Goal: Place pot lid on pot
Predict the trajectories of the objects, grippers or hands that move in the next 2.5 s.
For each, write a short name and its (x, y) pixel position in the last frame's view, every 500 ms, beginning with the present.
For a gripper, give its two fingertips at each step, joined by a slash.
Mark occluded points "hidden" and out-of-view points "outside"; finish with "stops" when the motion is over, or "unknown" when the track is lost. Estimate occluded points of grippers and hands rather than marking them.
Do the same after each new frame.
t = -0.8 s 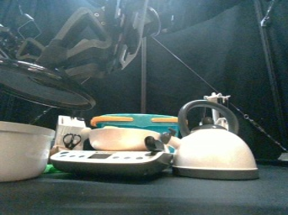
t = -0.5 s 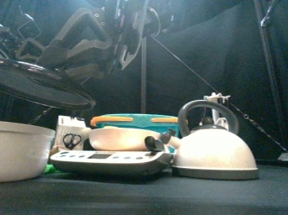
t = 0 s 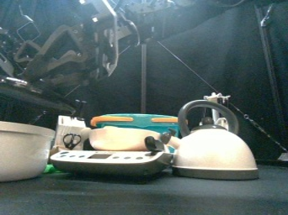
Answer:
glass pot lid: (20, 96) (9, 112) (8, 118) (7, 120) (5, 120) (4, 121)
right gripper: (18, 81)/(31, 87) (3, 95)/(16, 100) (2, 104)/(15, 108) (1, 106)/(14, 110) (0, 105)/(11, 110) (0, 105)/(11, 110)

